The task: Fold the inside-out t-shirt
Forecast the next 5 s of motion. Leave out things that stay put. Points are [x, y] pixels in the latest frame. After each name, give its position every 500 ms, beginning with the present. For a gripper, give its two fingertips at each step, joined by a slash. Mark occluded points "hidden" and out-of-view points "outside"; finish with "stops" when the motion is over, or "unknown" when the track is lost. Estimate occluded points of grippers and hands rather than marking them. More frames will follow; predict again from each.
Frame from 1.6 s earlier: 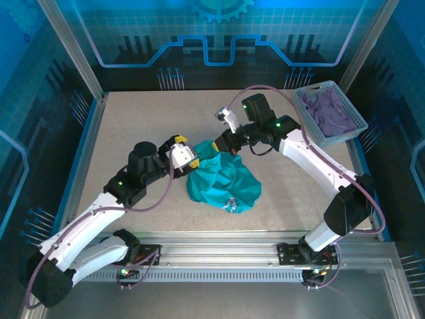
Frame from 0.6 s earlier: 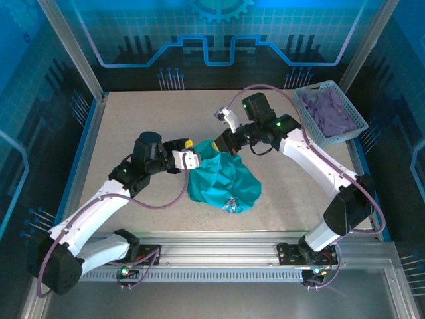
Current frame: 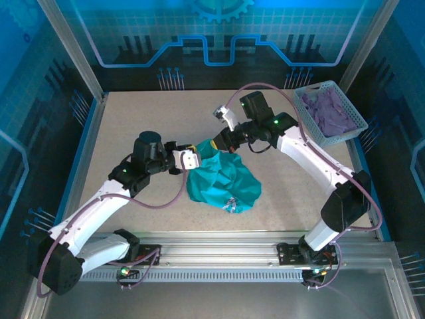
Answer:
teal t-shirt: [222, 179] [220, 178] [218, 177] [216, 164] [215, 134] [217, 144] [218, 154] [216, 156] [210, 151] [203, 172] [202, 177]
robot's left gripper: [196, 150]/[197, 153] [192, 145]/[192, 145] [177, 143]/[178, 143] [172, 129]/[172, 129] [157, 111]/[157, 111] [160, 143]/[161, 143] [164, 145]/[164, 145] [161, 144]/[161, 144] [113, 109]/[113, 109] [131, 130]/[132, 129] [136, 131]/[137, 131]
robot's right gripper: [212, 144]/[212, 144] [213, 144]/[220, 139] [223, 159]/[236, 155] [237, 135]/[237, 135] [241, 156]/[250, 153] [247, 178]/[260, 176] [259, 195]/[271, 196] [262, 178]/[262, 178] [291, 121]/[291, 121] [254, 133]/[256, 133] [248, 167]/[256, 166]

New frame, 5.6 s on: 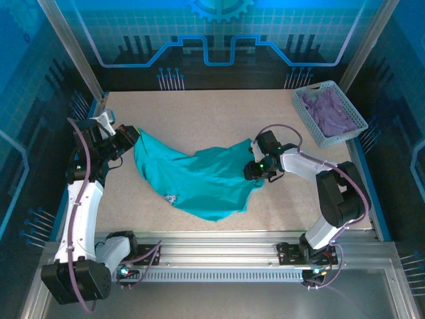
teal t-shirt: [202, 177] [202, 177] [202, 177] [202, 177] [203, 166] [203, 144] [198, 131] [207, 135] [177, 122] [202, 155] [203, 160]
robot's left gripper: [137, 130]/[137, 130] [137, 130]/[138, 130] [138, 130]/[138, 130] [138, 131]/[138, 130] [138, 130]/[138, 130] [97, 95]/[97, 95] [84, 84]/[85, 84] [106, 81]/[106, 81] [58, 83]/[59, 83] [95, 55]/[95, 55] [135, 80]/[142, 75]
robot's right gripper: [247, 176]/[255, 175] [248, 179]/[254, 179] [250, 175]/[250, 175] [250, 180]/[254, 180] [252, 174]/[252, 174] [306, 106]/[306, 106] [318, 102]/[318, 102] [295, 91]/[295, 91] [340, 105]/[340, 105] [315, 86]/[315, 86] [264, 87]/[271, 86]

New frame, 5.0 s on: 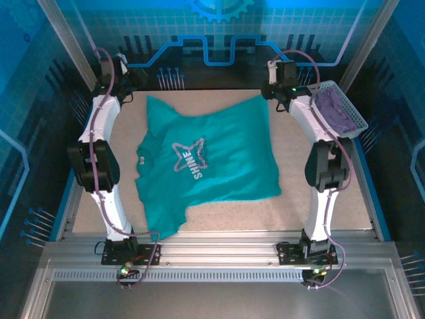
robot's left gripper: [135, 80]/[142, 75] [167, 119]/[178, 114] [245, 191]/[250, 204] [255, 194]/[257, 202] [249, 196]/[249, 196] [246, 190]/[246, 190] [246, 190]/[246, 190] [246, 190]/[246, 190] [246, 186]/[247, 187] [214, 168]/[221, 170] [170, 193]/[183, 191]
robot's right gripper: [265, 87]/[271, 86] [266, 144]/[277, 143] [277, 181]/[288, 182] [274, 183]/[277, 184] [256, 161]/[259, 161] [257, 175]/[267, 174] [262, 184]/[269, 183] [262, 180]/[264, 180] [267, 178]/[267, 178] [268, 169]/[268, 169] [267, 170]/[267, 170]

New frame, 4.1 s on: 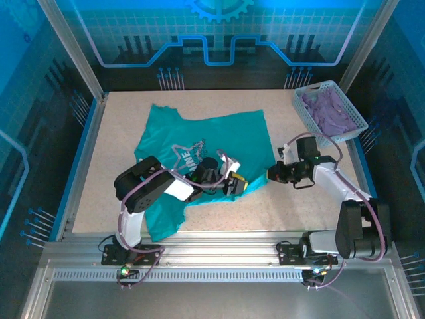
teal t-shirt: [201, 161] [201, 161] [201, 161] [202, 159] [210, 148] [210, 148] [210, 148] [210, 148] [208, 144] [206, 140] [209, 136]
robot's left gripper: [243, 180]/[247, 184] [205, 169]/[214, 170] [167, 195]/[180, 192] [190, 174]/[202, 172] [211, 147]/[223, 146] [190, 197]/[203, 199] [189, 219]/[200, 221] [196, 216]/[197, 216] [143, 125]/[143, 125] [98, 81]/[98, 81] [118, 65]/[118, 65]
robot's right gripper: [267, 176]/[267, 176] [269, 169]/[269, 169] [267, 170]/[267, 170] [272, 168]/[272, 168] [278, 155]/[278, 155] [276, 156]/[276, 156] [276, 159]/[276, 159] [276, 163]/[276, 163] [295, 121]/[295, 121] [321, 108]/[321, 108] [303, 89]/[303, 89]

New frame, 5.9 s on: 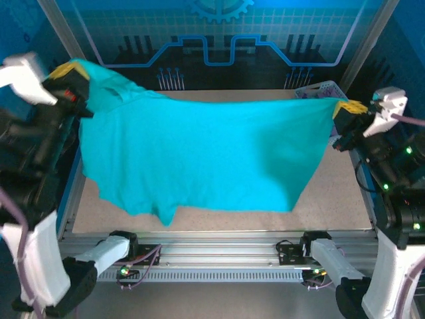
teal t-shirt: [197, 151] [212, 158] [205, 161] stops
robot's left gripper: [78, 62]/[78, 62] [148, 74]/[148, 74] [159, 100]/[170, 97] [178, 158]/[189, 153] [189, 193]/[201, 190] [188, 180]/[199, 176] [171, 172]/[183, 167] [160, 186]/[174, 180] [157, 203]/[171, 198] [153, 229]/[164, 224] [156, 231]/[161, 230]
robot's right gripper: [341, 101]/[341, 101] [285, 91]/[285, 91] [267, 113]/[273, 112] [265, 167]/[278, 168] [271, 187]/[282, 189] [252, 176]/[260, 176] [272, 185]/[284, 187] [280, 199]/[289, 201] [280, 196]/[281, 197] stops

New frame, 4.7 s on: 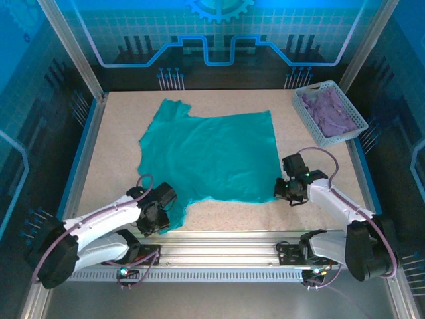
teal t-shirt: [206, 161] [205, 161] [206, 160] [207, 158] [206, 153] [206, 150] [205, 147] stops
robot's left gripper: [153, 232]/[162, 228] [157, 231]/[157, 231] [159, 222]/[159, 222] [153, 202]/[153, 202] [147, 183]/[147, 183] [151, 169]/[151, 169] [150, 160]/[150, 160] [152, 151]/[152, 151] [143, 154]/[151, 148] [158, 164]/[167, 158] [154, 172]/[162, 166]
robot's right gripper: [279, 193]/[280, 193] [279, 195]/[280, 195] [281, 197]/[282, 197] [282, 196]/[283, 196] [281, 185]/[282, 185] [276, 173]/[277, 173] [273, 165]/[274, 165] [269, 156]/[273, 157] [274, 150]/[284, 152] [249, 167]/[256, 167] [253, 156]/[258, 156]

